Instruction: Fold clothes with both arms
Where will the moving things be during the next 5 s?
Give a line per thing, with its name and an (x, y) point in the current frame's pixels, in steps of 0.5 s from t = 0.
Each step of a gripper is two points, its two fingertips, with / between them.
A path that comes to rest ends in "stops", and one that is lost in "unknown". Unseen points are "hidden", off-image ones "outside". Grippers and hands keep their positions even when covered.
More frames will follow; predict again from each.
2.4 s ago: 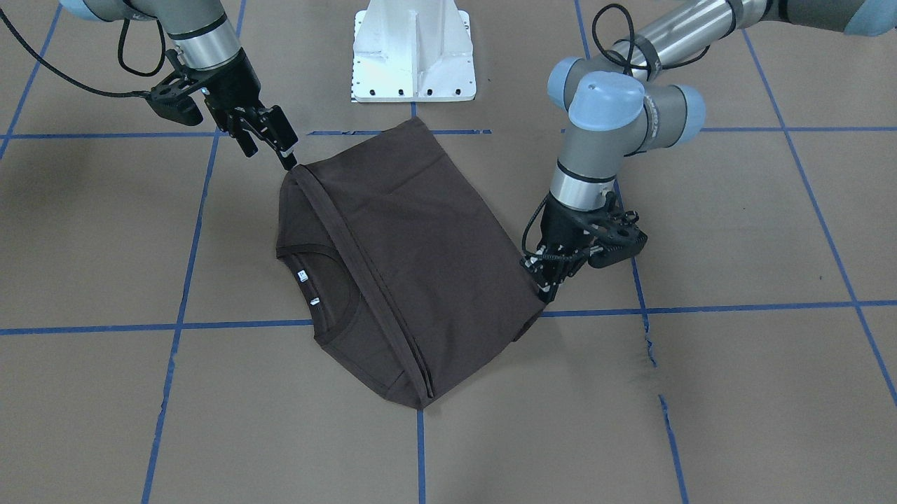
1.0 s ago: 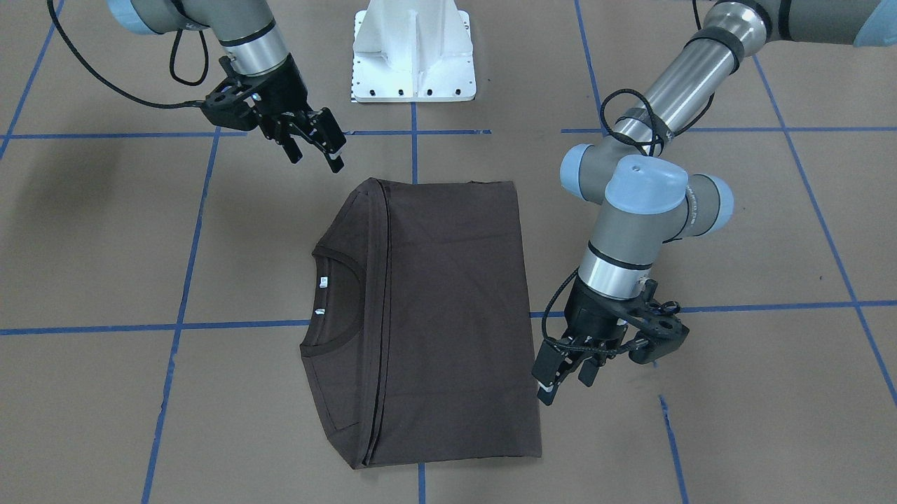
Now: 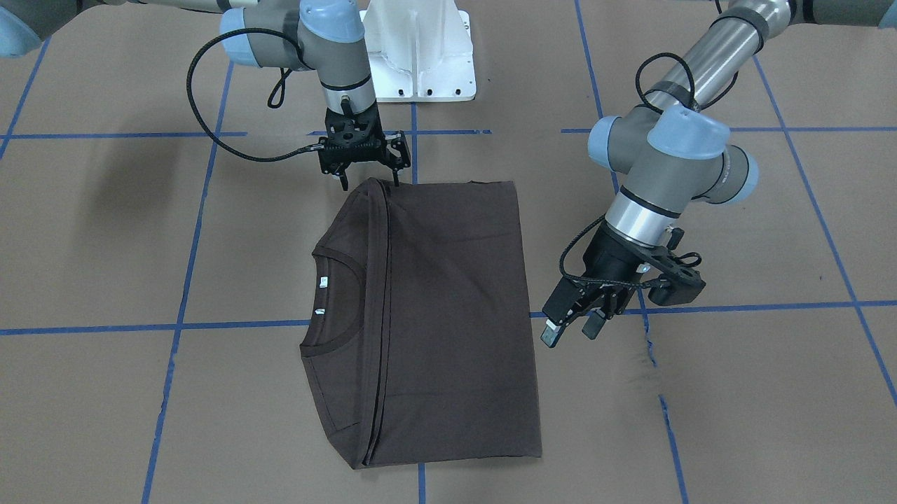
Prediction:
robot's left gripper: (586, 338)/(548, 344) (589, 329)/(552, 334) (587, 327)/(549, 331) (584, 324)/(546, 327) stops
robot's right gripper: (395, 186)/(349, 190) (389, 188)/(344, 195) (350, 196)/(305, 206) (332, 191)/(285, 200) (363, 192)/(324, 188) (372, 193)/(350, 184) (369, 199)/(347, 189) (374, 205)/(345, 191) (373, 206)/(346, 193) (371, 205)/(349, 194) (364, 202)/(357, 198)

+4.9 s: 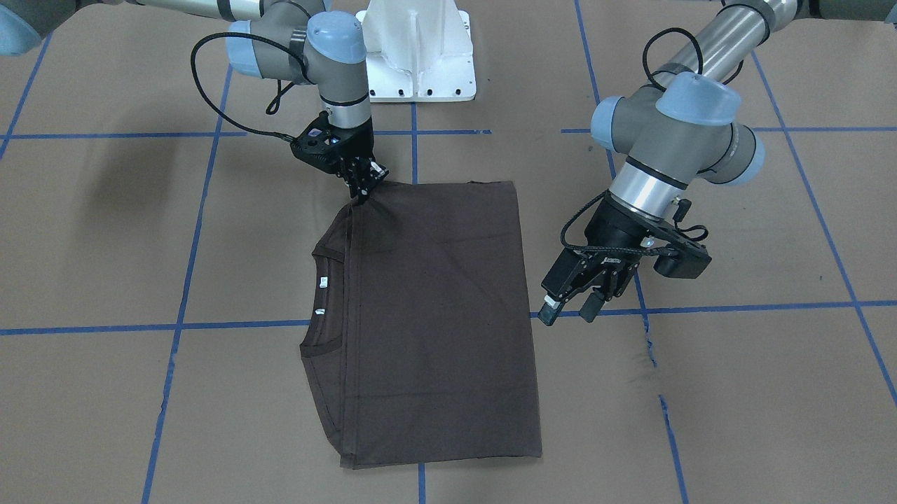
dark brown T-shirt: (428, 322) (424, 314) (420, 304) (417, 297) (415, 296) (415, 295) (415, 294) (415, 294) (414, 292) (414, 290) (409, 267)
robot's left gripper: (583, 321)/(545, 323) (583, 320)/(544, 322) (574, 298)/(540, 301) (532, 232)/(504, 240) (517, 178)/(487, 189) (516, 166)/(490, 178) (510, 164)/(489, 173) (508, 165)/(490, 173) (504, 170)/(496, 173) (496, 166)/(496, 166) (475, 121)/(475, 121)
robot's right gripper: (365, 202)/(355, 198) (365, 196)/(363, 195) (368, 177)/(366, 176) (359, 166)/(357, 165) (359, 164)/(357, 163) (360, 163)/(357, 162) (360, 163)/(358, 162) (361, 162)/(359, 161) (361, 161)/(359, 160) (358, 162)/(356, 161) (343, 137)/(341, 136)

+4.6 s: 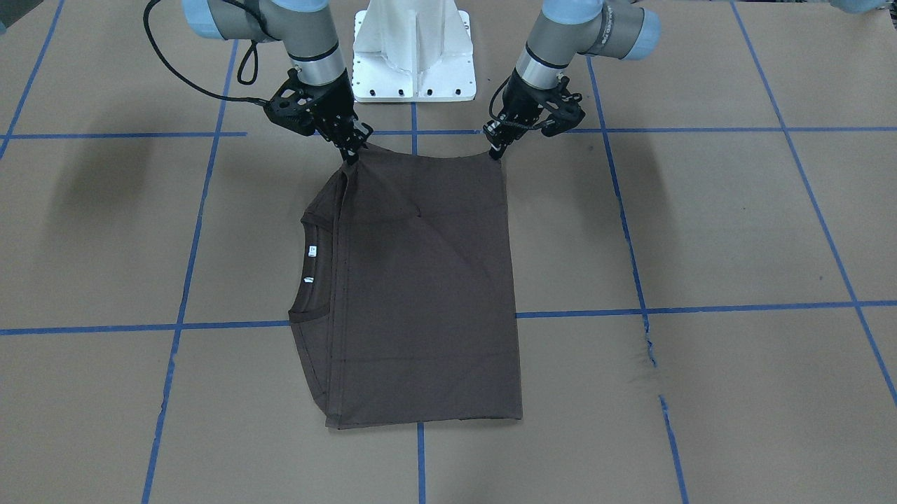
dark brown T-shirt: (413, 290) (408, 259) (404, 244) (404, 264) (405, 284) (406, 297) (404, 309) stops
robot's left gripper: (493, 160)/(493, 160) (471, 109)/(471, 109) (469, 101)/(468, 101) (489, 151)/(488, 151) (497, 212)/(496, 212) (506, 272)/(506, 272) (556, 339)/(535, 349) (582, 316)/(537, 329) (554, 283)/(512, 289) (470, 271)/(465, 271) (466, 298)/(465, 298)
robot's right gripper: (353, 162)/(351, 161) (340, 128)/(338, 127) (338, 134)/(335, 133) (334, 193)/(332, 192) (330, 243)/(328, 242) (338, 292)/(336, 290) (322, 394)/(299, 379) (245, 424)/(195, 399) (244, 394)/(192, 376) (288, 360)/(237, 346) (298, 351)/(248, 337)

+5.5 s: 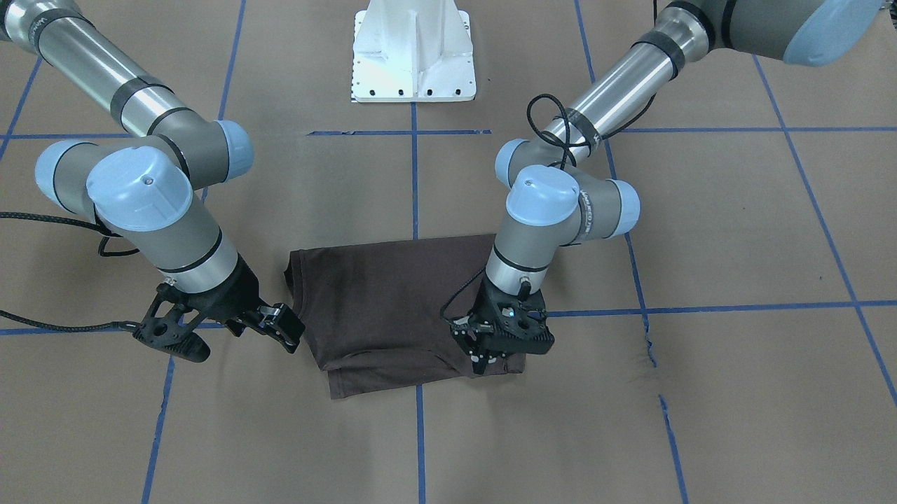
robot's left gripper: (478, 370)/(477, 370) (524, 436)/(523, 436) (529, 402)/(529, 401) (563, 364)/(562, 364) (566, 358)/(566, 358) (569, 358)/(568, 358) (609, 340)/(608, 340) (761, 300)/(761, 300) (867, 187)/(862, 187) outside/(894, 124) outside/(890, 115)
robot's right gripper: (293, 348)/(244, 333) (300, 340)/(251, 326) (365, 291)/(325, 279) (374, 294)/(372, 294) (360, 359)/(360, 359) (273, 451)/(273, 451) (108, 491)/(108, 491) outside outside outside outside

